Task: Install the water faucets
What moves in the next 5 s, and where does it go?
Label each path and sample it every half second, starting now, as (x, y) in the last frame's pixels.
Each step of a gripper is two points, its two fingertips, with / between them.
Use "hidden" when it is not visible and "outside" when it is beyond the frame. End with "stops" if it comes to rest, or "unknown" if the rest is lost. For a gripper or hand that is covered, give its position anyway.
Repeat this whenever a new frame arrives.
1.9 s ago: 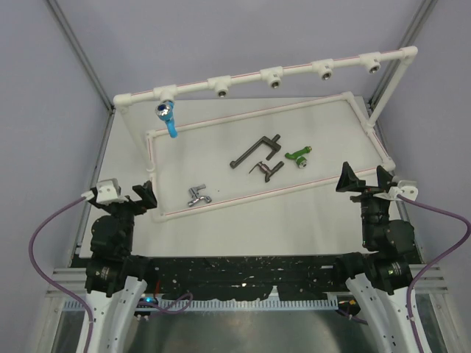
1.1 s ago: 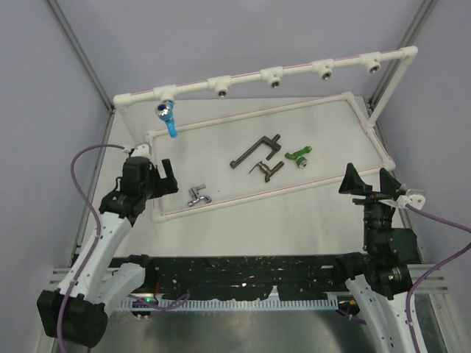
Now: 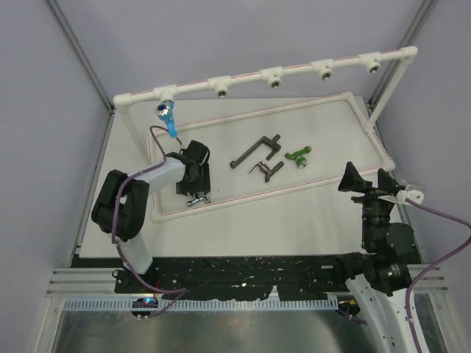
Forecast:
chrome lever faucet: (199, 196) (199, 196) (194, 196) (193, 196) (191, 194) (189, 195) (205, 189) (214, 196) (215, 202) (215, 204) (209, 201)
robot's left gripper: (187, 193)/(204, 191) (192, 192)/(201, 191) (183, 195)/(192, 192) (184, 191)/(192, 188) (183, 192)/(191, 191) (180, 190)/(188, 189) (166, 183)/(188, 192) (198, 194)/(209, 219) (213, 206)/(216, 220) (212, 212)/(213, 217) (206, 208)/(208, 213)
robot's right gripper: (349, 162)/(378, 168) (336, 162)/(365, 164) (297, 165)/(321, 156) (234, 195)/(251, 180) (194, 204)/(210, 190) (193, 208)/(202, 200) (210, 203)/(214, 198) (223, 206)/(225, 199) (222, 212)/(223, 204) (222, 221)/(225, 195) (216, 216)/(217, 191)

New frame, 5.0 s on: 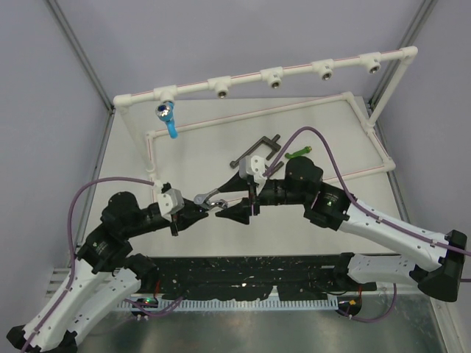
robot's left gripper: (205, 206)/(207, 211) (201, 201)/(203, 205) (205, 211)/(206, 216) (207, 215)/(208, 220) (206, 213)/(208, 221) (205, 211)/(208, 221) (208, 216)/(208, 218) stops
robot's right gripper: (216, 214)/(217, 192) (217, 214)/(219, 187) (220, 220)/(222, 190) (211, 219)/(210, 206) (210, 217)/(209, 210) (213, 217)/(213, 210) (212, 215)/(212, 208) (210, 221)/(209, 207) (207, 221)/(207, 212) stops

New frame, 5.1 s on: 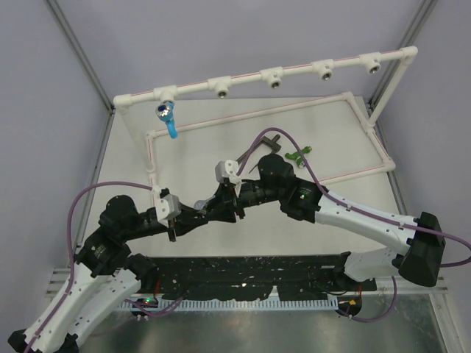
chrome lever faucet: (206, 207) (204, 204) (203, 204) (210, 199) (242, 172) (262, 158) (270, 157) (269, 156) (260, 158) (254, 159) (251, 158)
white pipe frame with sockets: (266, 134) (266, 134) (266, 134) (266, 134) (266, 134) (266, 134) (265, 136) (263, 142) (264, 152) (265, 157) (265, 157)
blue faucet with chrome knob: (167, 118) (167, 118) (167, 118) (167, 118) (167, 118) (167, 118) (166, 121) (167, 134) (176, 153) (181, 163) (181, 164)
robot's left gripper: (206, 215)/(207, 219) (205, 213)/(206, 217) (204, 212)/(206, 216) (199, 201)/(206, 217) (141, 169)/(171, 175) (118, 150)/(147, 142) (120, 134)/(134, 130) (122, 151)/(130, 149) (127, 174)/(134, 172) (123, 182)/(149, 181) (121, 162)/(143, 163)
robot's right gripper: (204, 219)/(203, 210) (203, 217)/(202, 207) (202, 216)/(202, 207) (207, 211)/(207, 204) (238, 179)/(241, 173) (258, 165)/(263, 160) (267, 161)/(273, 155) (268, 160)/(273, 154) (254, 162)/(259, 155) stops

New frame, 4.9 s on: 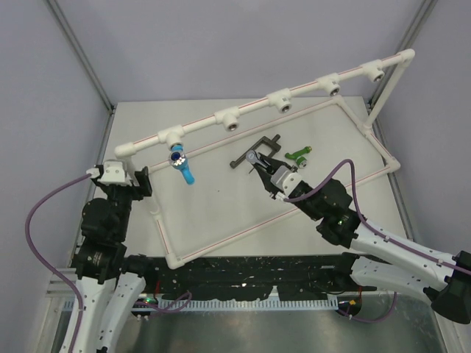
chrome lever faucet: (254, 159) (243, 155) (234, 152) (228, 149) (227, 147) (228, 144) (230, 141) (228, 142) (230, 139) (230, 136) (230, 135)
robot's left gripper: (118, 166)/(145, 166) (128, 164)/(135, 164) (128, 162)/(136, 162) stops
robot's right gripper: (252, 160)/(258, 153) (243, 157)/(248, 150) (235, 148)/(239, 143) (230, 143)/(233, 139) (229, 139)/(231, 136) (232, 137)/(234, 133) (233, 134)/(236, 130) (233, 134)/(236, 131) (234, 131)/(236, 127) (234, 130)/(238, 125) (233, 128)/(238, 123)

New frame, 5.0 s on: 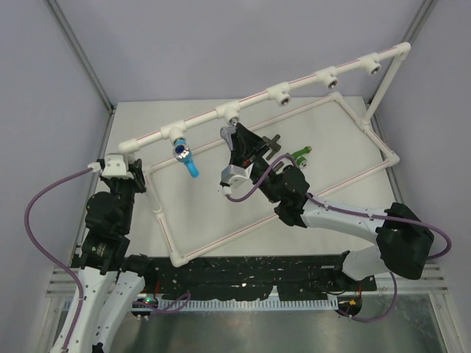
chrome lever faucet: (230, 135) (230, 135) (235, 129) (242, 124) (247, 124) (249, 125) (249, 125) (244, 129) (237, 134) (231, 138) (231, 137)

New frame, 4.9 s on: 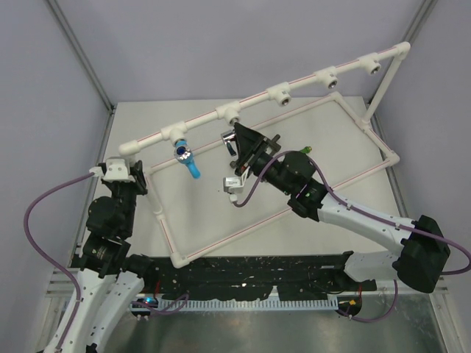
chrome lever faucet: (231, 138) (230, 135) (231, 130) (237, 125) (242, 124) (247, 124) (250, 125) (252, 128) (256, 130) stops
blue faucet with chrome knob: (186, 158) (186, 156) (185, 156) (186, 157) (187, 158) (188, 159) (189, 160) (190, 162) (194, 163) stops
robot's right gripper: (236, 129)/(236, 124) (233, 128)/(236, 122) (232, 126)/(236, 120) (233, 125)/(240, 120) (235, 126)/(242, 124) (235, 127)/(239, 127) (235, 128)/(238, 131) (238, 129)/(243, 132) (245, 131)/(249, 132) (246, 129)/(247, 133) (251, 131)/(258, 141)

